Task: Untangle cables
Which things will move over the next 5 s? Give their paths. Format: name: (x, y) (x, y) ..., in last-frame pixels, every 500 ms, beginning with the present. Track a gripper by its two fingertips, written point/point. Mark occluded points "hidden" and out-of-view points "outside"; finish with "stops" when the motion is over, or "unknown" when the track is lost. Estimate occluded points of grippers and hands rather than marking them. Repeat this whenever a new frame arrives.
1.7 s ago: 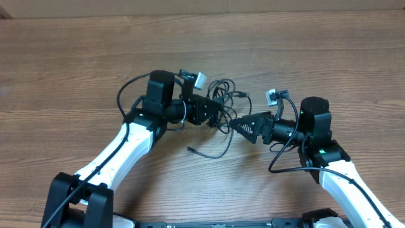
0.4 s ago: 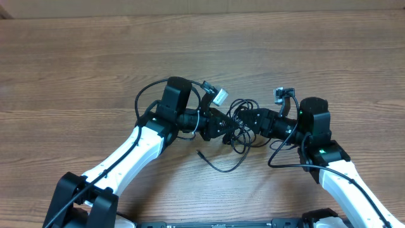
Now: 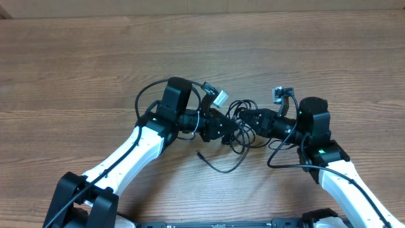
tangled black cables: (240, 132) (241, 128) (241, 125) (239, 122) (235, 122) (235, 123) stops
robot's left gripper: (237, 126)/(238, 127) (230, 120)/(244, 134) (220, 123)/(238, 133) (200, 120)/(224, 127) (189, 117)/(216, 123) (188, 118)/(215, 123) (188, 118)/(215, 123) (188, 118)/(215, 123) (184, 113)/(212, 117) (178, 106)/(207, 110) (193, 112)/(218, 122)
robot's right gripper: (242, 115)/(242, 115) (243, 115)/(243, 115) (243, 105)/(243, 105) (241, 107)/(241, 107) (240, 109)/(240, 109) (240, 109)/(240, 109) (239, 110)/(239, 110) (239, 110)/(239, 110) (239, 111)/(239, 111) stops

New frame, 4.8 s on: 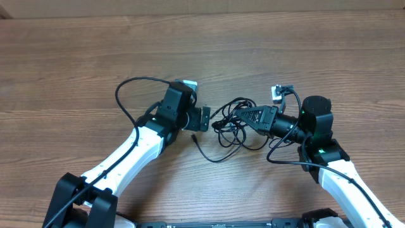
tangled black cables: (234, 126) (236, 125) (238, 125) (240, 124) (240, 125) (240, 125) (238, 124) (233, 123) (221, 118) (207, 116) (206, 117)
robot's left gripper: (180, 109)/(208, 114) (210, 117)/(225, 131) (206, 113)/(213, 125) (214, 115)/(223, 133) (221, 120)/(225, 128) (223, 123)/(223, 123) (218, 114)/(218, 114) (216, 112)/(217, 112) (209, 104)/(209, 104) (202, 104)/(202, 104) (207, 107)/(208, 107)
robot's right gripper: (237, 113)/(237, 113) (237, 113)/(237, 113) (244, 106)/(244, 106) (244, 104)/(244, 104) (244, 104)/(244, 104) (244, 104)/(244, 104) (240, 107)/(240, 107) (239, 109)/(239, 109) (238, 113)/(238, 113) (237, 113)/(239, 121) (240, 113)/(245, 127)

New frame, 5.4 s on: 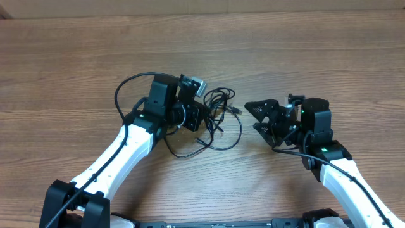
tangled black cables: (212, 118) (220, 124) (221, 124) (222, 125) (222, 125) (223, 125) (224, 127) (223, 126) (224, 125) (229, 128) (235, 131)
robot's left gripper: (209, 111)/(210, 111) (222, 119)/(222, 120) (221, 119)/(221, 119) (225, 121)/(225, 122) (224, 122)/(224, 122) (226, 123)/(226, 124) (227, 125)/(228, 125) (211, 123)/(211, 124) (202, 120)/(203, 120) (202, 122)/(223, 131) (215, 121)/(238, 133)
robot's right gripper: (246, 107)/(254, 124) (237, 107)/(246, 120) (238, 104)/(244, 115) (236, 106)/(240, 115) (236, 108)/(238, 112) (237, 108)/(238, 112) (236, 110)/(236, 110) (233, 112)/(233, 112) (231, 107)/(231, 107) (234, 110)/(234, 110) (238, 110)/(238, 110)

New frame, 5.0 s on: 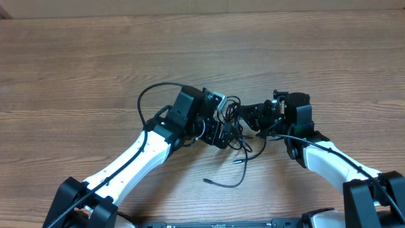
tangled black cables: (235, 131) (233, 129) (231, 127) (228, 124) (218, 118) (208, 118) (204, 119) (202, 120) stops
robot's left gripper: (215, 121)/(238, 133) (220, 119)/(243, 131) (213, 120)/(240, 131) (186, 119)/(215, 126) (165, 112)/(195, 116) (162, 112)/(186, 113) (178, 116)/(185, 116) (176, 117)/(187, 118) (170, 117)/(193, 119) (165, 117)/(195, 118) (151, 115)/(180, 112)
robot's right gripper: (238, 110)/(238, 110) (238, 108)/(238, 108) (236, 108)/(236, 108) (234, 108)/(234, 108) (231, 107)/(231, 107) (231, 107)/(231, 108) (233, 102)/(238, 118) (233, 101)/(239, 118) (233, 101)/(240, 117) (233, 101)/(241, 117) (222, 106)/(234, 120)

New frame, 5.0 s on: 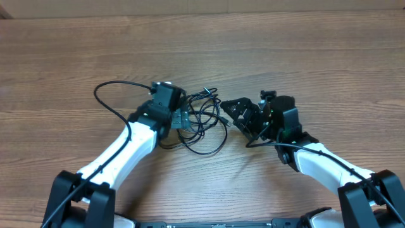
tangled black cables: (200, 120) (200, 120) (200, 120) (200, 120) (200, 119) (201, 102) (213, 100) (210, 94) (206, 104) (201, 113) (201, 113)
robot's left gripper: (151, 115)/(180, 112) (161, 100)/(190, 105) (170, 93)/(196, 105) (181, 98)/(194, 106) (186, 104)/(188, 105) (189, 92)/(189, 92) (210, 90)/(210, 90) (221, 83)/(222, 83) (222, 104)/(226, 103) (176, 116)/(191, 111) (164, 111)/(184, 106)

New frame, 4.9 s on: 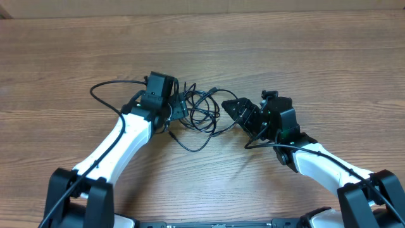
tangled black cables: (201, 113) (201, 113) (201, 113) (202, 112) (202, 112) (203, 109) (209, 104) (218, 104) (213, 100) (198, 95) (185, 92)
robot's left gripper: (163, 111)/(183, 105) (172, 110)/(192, 105) (174, 109)/(188, 106) (178, 111)/(189, 109) (184, 113)/(184, 113) (190, 97)/(190, 97) (210, 95)/(210, 95) (223, 99)/(223, 99) (221, 101)/(221, 101) (179, 82)/(179, 82) (149, 67)/(149, 68)
robot's right gripper: (223, 105)/(237, 119) (223, 105)/(237, 119) (223, 105)/(237, 119) (223, 105)/(237, 119) (223, 105)/(237, 119) (214, 104)/(227, 108) (210, 111)/(221, 109) (213, 111)/(227, 113) (215, 110)/(229, 113) stops

